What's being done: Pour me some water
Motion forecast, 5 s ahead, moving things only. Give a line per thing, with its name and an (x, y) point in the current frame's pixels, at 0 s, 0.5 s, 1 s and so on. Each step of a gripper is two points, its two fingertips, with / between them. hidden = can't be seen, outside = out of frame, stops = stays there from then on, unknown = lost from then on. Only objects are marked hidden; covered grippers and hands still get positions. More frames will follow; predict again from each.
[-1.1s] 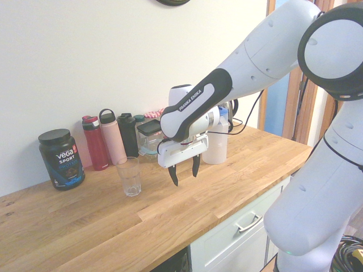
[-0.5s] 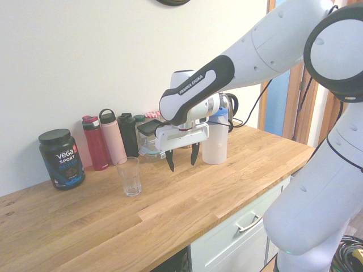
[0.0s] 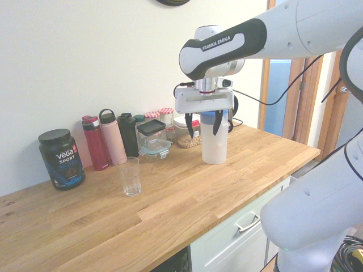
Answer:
translucent pitcher with blue lid: (214, 136) (214, 136) (214, 136) (214, 136) (214, 136) (213, 136) (211, 137) (209, 137) (196, 134) (171, 143) (166, 144)
robot gripper: (192, 139)/(214, 135) (208, 127)/(230, 124) (211, 128)/(232, 125) (212, 128)/(230, 126) (214, 131)/(229, 128) (216, 133)/(226, 130) (216, 134)/(223, 131) (215, 131)/(221, 128) (206, 126)/(211, 124) (183, 132)/(186, 128) (173, 129)/(175, 125)

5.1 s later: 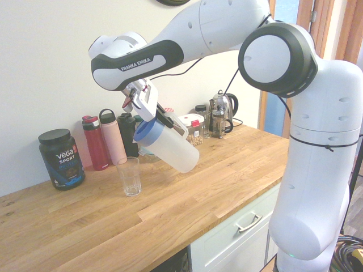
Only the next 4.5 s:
translucent pitcher with blue lid: (167, 144) (164, 143) (161, 143) (165, 135) (169, 125) (181, 131) (193, 139) (202, 136) (209, 137) (211, 139)
robot gripper: (171, 128)/(174, 124) (165, 127)/(167, 123) (159, 127)/(161, 123) (166, 118)/(170, 115) (174, 106)/(176, 101) (189, 116)/(191, 112) (205, 129)/(209, 126) (214, 130)/(218, 127) (220, 132)/(225, 128) (222, 134)/(229, 129)

